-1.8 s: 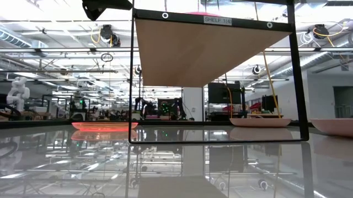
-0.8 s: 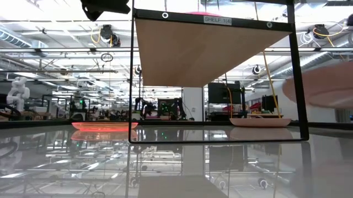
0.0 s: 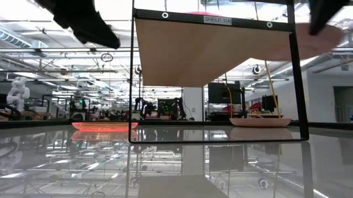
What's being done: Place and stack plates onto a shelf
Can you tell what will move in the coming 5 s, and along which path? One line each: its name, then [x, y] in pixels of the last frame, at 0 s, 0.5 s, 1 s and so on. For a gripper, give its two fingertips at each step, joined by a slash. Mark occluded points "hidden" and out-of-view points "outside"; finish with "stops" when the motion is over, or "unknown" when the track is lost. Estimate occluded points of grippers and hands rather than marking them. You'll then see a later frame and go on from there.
robot's left gripper: [118, 47]/[116, 42] [118, 42]/[116, 38] [118, 39]/[116, 34] [119, 39]/[118, 34] [119, 39]/[118, 35] [118, 39]/[116, 35] [118, 39]/[116, 35] [117, 40]/[116, 36] [117, 41]/[115, 37] [114, 44]/[110, 41] [103, 80]/[101, 82]
robot's right gripper: [312, 35]/[312, 35] [264, 29]/[264, 29] [222, 30]/[222, 30] [204, 46]/[204, 46] [203, 50]/[202, 50] [205, 51]/[204, 51] [207, 52]/[204, 51] [205, 40]/[201, 39] [207, 28]/[204, 28] [225, 13]/[221, 15] [260, 2]/[256, 7]

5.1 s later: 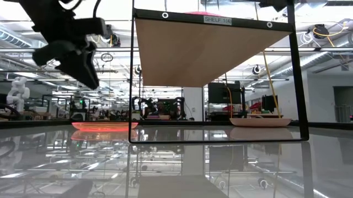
translucent orange plate: [105, 127] [105, 127] [105, 127] [105, 127] [104, 124] [102, 119] [100, 113] [101, 87] [99, 53] [124, 29] [156, 6]
robot's left gripper: [99, 85]/[96, 88] [81, 107]/[74, 111] [83, 117]/[76, 122] [86, 124]/[79, 130] [87, 124]/[81, 129] [83, 127]/[82, 128] [84, 118]/[84, 118] [85, 85]/[85, 85] [75, 48]/[75, 48] [86, 14]/[86, 14] outside
robot's right gripper: [265, 0]/[261, 6] outside/[262, 6] [265, 1]/[262, 7] [266, 0]/[262, 6] [266, 0]/[262, 6] [266, 0]/[262, 6] [266, 0]/[262, 6] [268, 3]/[264, 9] [268, 4]/[264, 10] stops

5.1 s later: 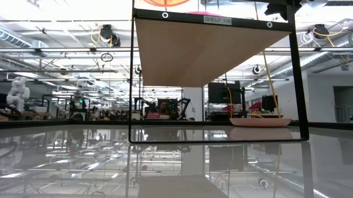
translucent orange plate: [165, 0] [193, 4] [195, 13] [198, 22] stops
robot's left gripper: outside [161, 2]/[160, 3] [157, 12]/[152, 15] [158, 9]/[148, 13] outside [114, 33]/[106, 30] [109, 38]/[105, 35] [114, 44]/[111, 41] [116, 41]/[112, 37] [116, 40]/[113, 36] [119, 41]/[116, 37]
robot's right gripper: [270, 8]/[266, 13] [275, 10]/[270, 16] [276, 10]/[271, 16] [276, 10]/[271, 16] [264, 33]/[262, 35] [259, 65]/[259, 64] [252, 81]/[252, 79] [253, 97]/[254, 95] [257, 107]/[257, 103] [262, 113]/[262, 108] [266, 119]/[266, 115]

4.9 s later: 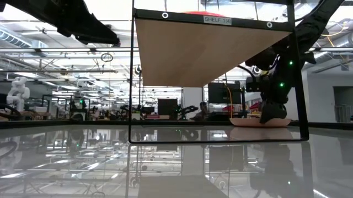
pale pink plate: [260, 122] [262, 119] [264, 115] [256, 90] [247, 65] hidden hidden hidden hidden hidden hidden
robot's right gripper: [264, 117]/[264, 112] [266, 119]/[266, 118] [265, 113]/[265, 113] [259, 91]/[259, 91] [245, 59]/[245, 59] [217, 26]/[217, 26] [198, 33]/[197, 33] [200, 36]/[200, 35] [195, 32]/[194, 30] [196, 26]/[195, 24] [210, 9]/[210, 9]

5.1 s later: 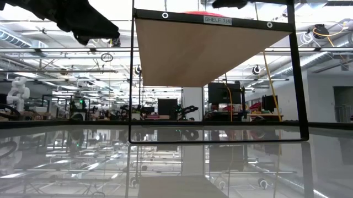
robot's left gripper: [119, 35]/[117, 30] [124, 25]/[124, 24] [123, 33]/[123, 33] [111, 51]/[111, 51] [99, 57]/[99, 57] [95, 55]/[95, 55] [95, 56]/[95, 56] [94, 54]/[94, 54] [94, 54]/[94, 54] [94, 50]/[94, 50] [86, 42]/[86, 42]
robot's right gripper: [215, 6]/[215, 6] [244, 20]/[244, 20] [248, 37]/[248, 37] [257, 62]/[257, 62] [268, 71]/[268, 71] [272, 75]/[272, 75] [277, 68]/[277, 68] [282, 56]/[282, 56] [282, 51]/[282, 51] [279, 56]/[279, 56] [278, 57]/[278, 57]

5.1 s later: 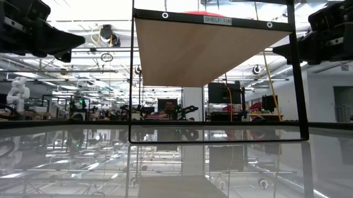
robot's left gripper: [84, 40]/[84, 40] [79, 33]/[79, 33] [80, 41]/[80, 41] [82, 43]/[81, 43] [82, 40]/[82, 40] stops
robot's right gripper: [278, 57]/[277, 57] [277, 59]/[277, 59] [278, 59]/[278, 59] [278, 59]/[278, 59] [277, 53]/[277, 53] [276, 46]/[276, 46] stops

